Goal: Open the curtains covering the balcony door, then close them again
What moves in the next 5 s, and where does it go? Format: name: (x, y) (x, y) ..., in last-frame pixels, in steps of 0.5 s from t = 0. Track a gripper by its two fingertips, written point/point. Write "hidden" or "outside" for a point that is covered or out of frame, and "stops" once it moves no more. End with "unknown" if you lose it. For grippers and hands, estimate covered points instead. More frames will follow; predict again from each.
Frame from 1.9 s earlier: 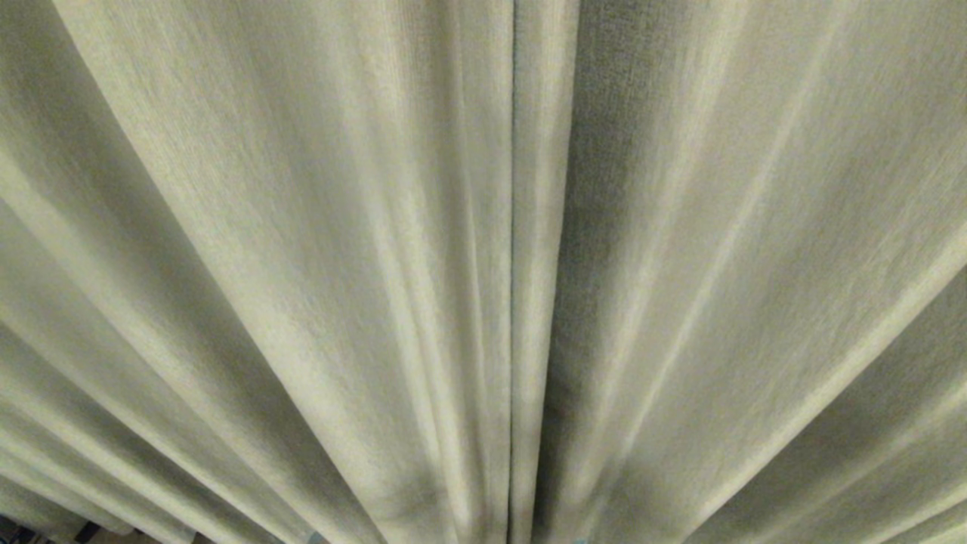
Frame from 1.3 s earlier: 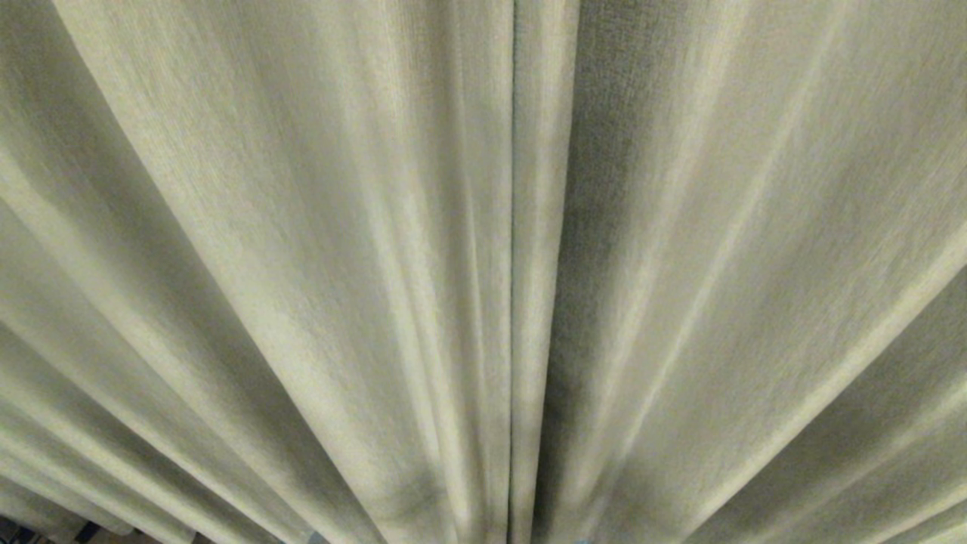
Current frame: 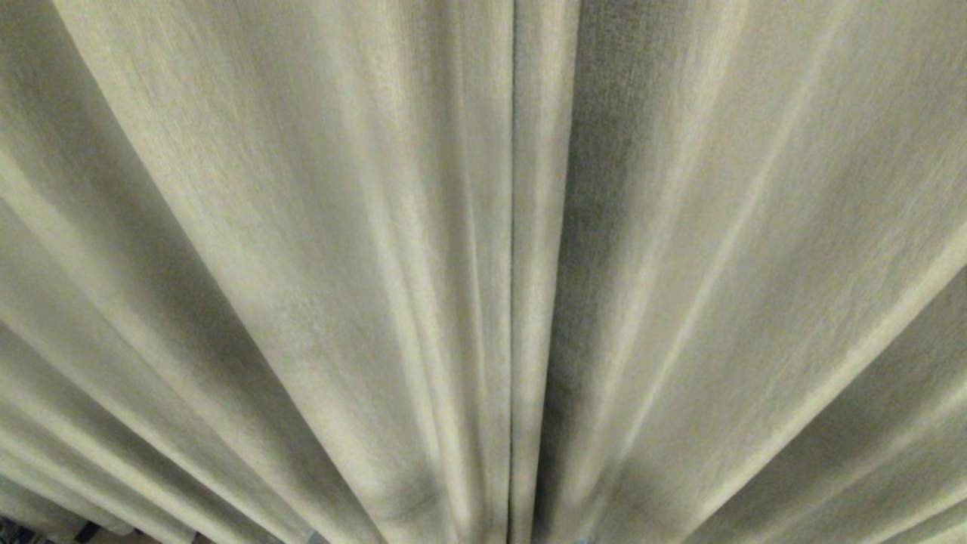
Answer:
robot's left gripper: (9, 506)/(9, 515) (52, 329)/(2, 434) (27, 188)/(84, 230) (132, 86)/(230, 103) (225, 47)/(326, 65) (185, 8)/(299, 25) outside outside outside outside outside

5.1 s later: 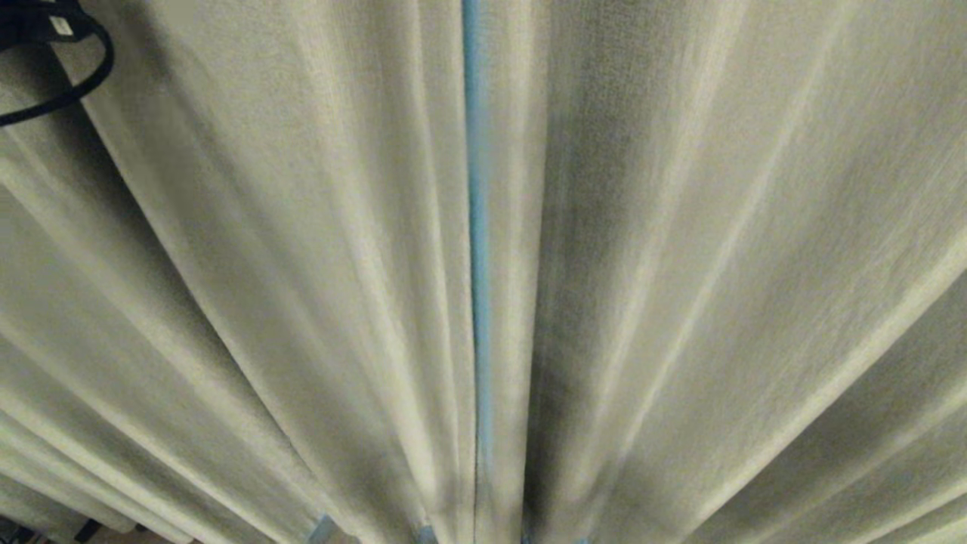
beige curtain panel: (237, 269) (208, 273) (180, 278) (166, 283) (153, 289) (143, 291) (134, 294) (127, 296) (130, 295) (152, 289) (178, 282)
beige curtain panel: (727, 272) (713, 268) (700, 264) stops

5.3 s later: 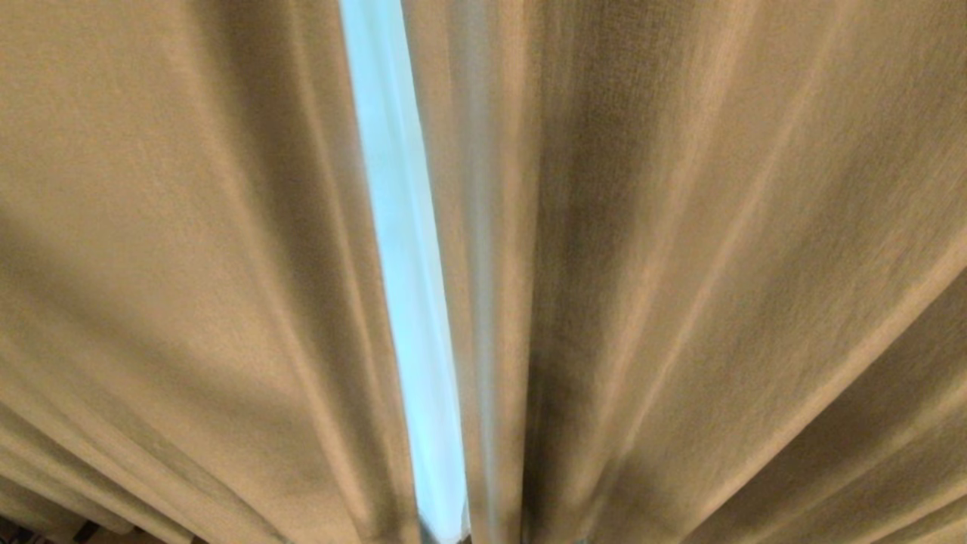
beige curtain panel: (192, 278) (264, 268) (299, 262) (280, 265) (261, 268) stops
beige curtain panel: (701, 264) (749, 272) (772, 276) (756, 274) (741, 273) stops
robot's left gripper: outside outside outside (44, 48)/(47, 48) (53, 92)/(56, 92) (41, 173)/(44, 173) outside outside outside/(17, 93) outside/(37, 44) outside/(42, 0)

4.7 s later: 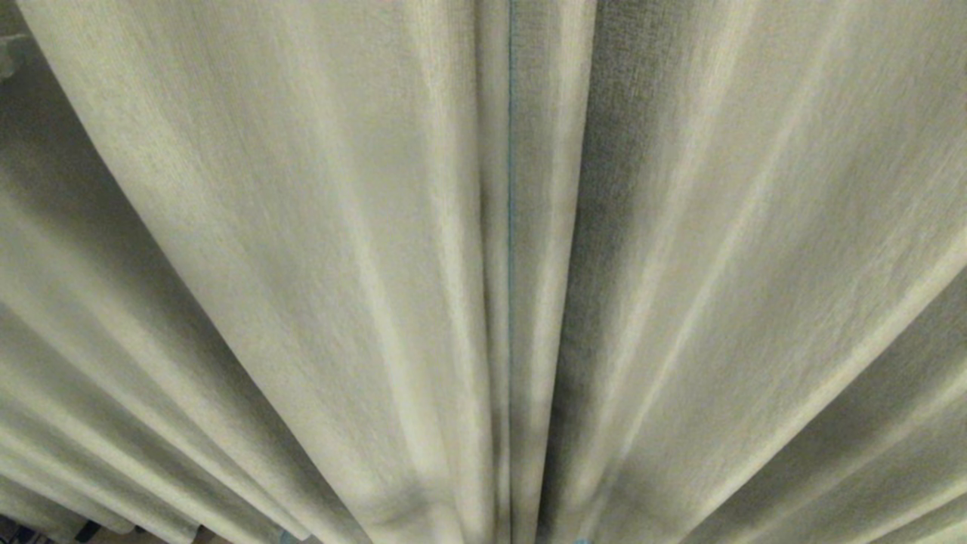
beige curtain panel: (255, 269) (255, 269) (255, 269) (255, 269) (255, 269) (252, 269) (249, 269) (242, 268) (222, 274) (216, 276) (196, 284)
beige curtain panel: (739, 272) (739, 272) (739, 272) (739, 272) (737, 272) (734, 272) (733, 272) (727, 272) (707, 267) (704, 266) (724, 273)
robot's left gripper: outside/(44, 37) outside outside outside outside outside outside outside outside outside outside

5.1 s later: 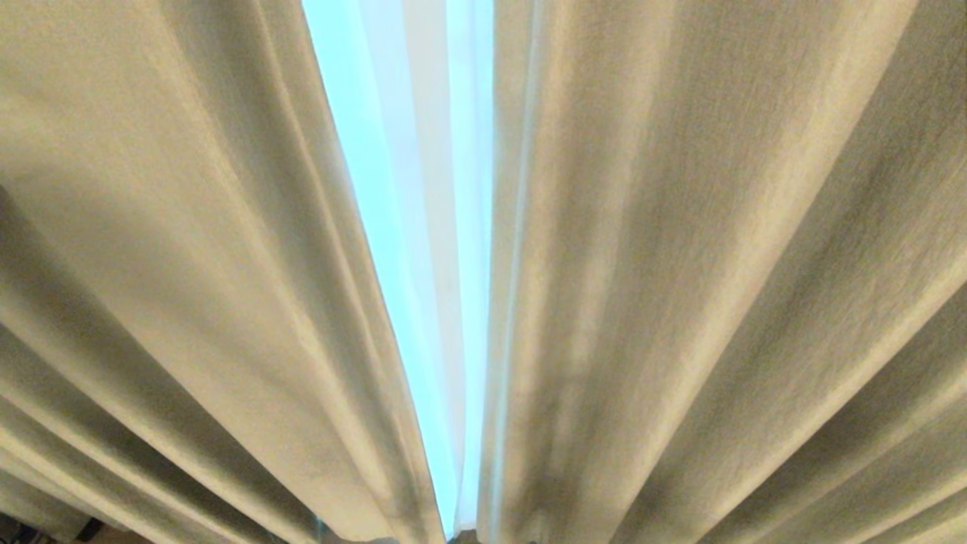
beige curtain panel: (193, 286) (176, 297) (151, 316) (131, 349) (119, 375) (114, 396) (110, 416) (92, 439) (75, 456) (69, 468) (66, 474)
beige curtain panel: (727, 274) (762, 284) (810, 309) (843, 361) (863, 400) (871, 428) (880, 455) (899, 481) (913, 498) (920, 505) (925, 509)
robot's left gripper: outside outside outside outside outside outside outside outside outside outside (111, 133)/(114, 133)

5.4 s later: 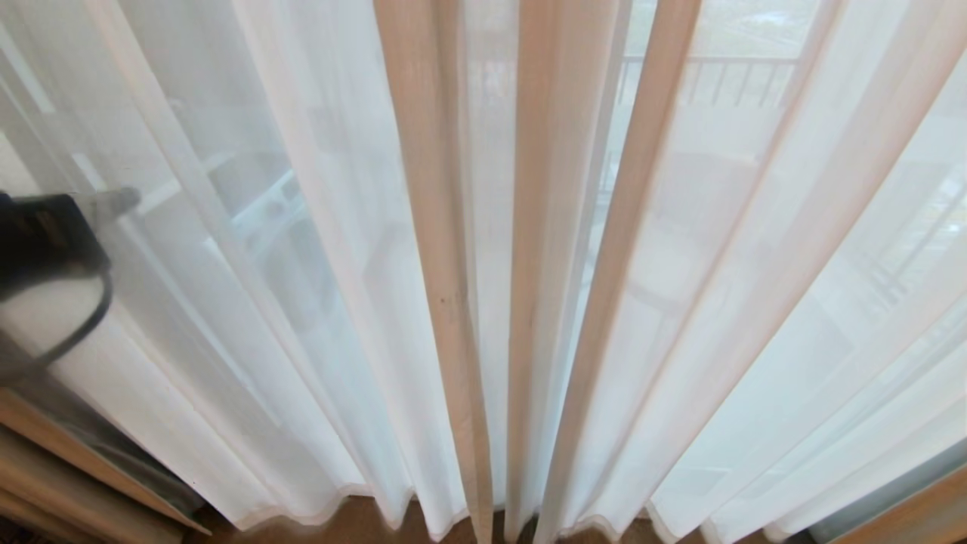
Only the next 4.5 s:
beige curtain panel: (929, 512) (938, 520) (947, 528) (955, 535) stops
robot's left gripper: (144, 192)/(146, 191) (137, 369)/(140, 369) (127, 529)/(130, 530) outside outside outside outside outside outside outside

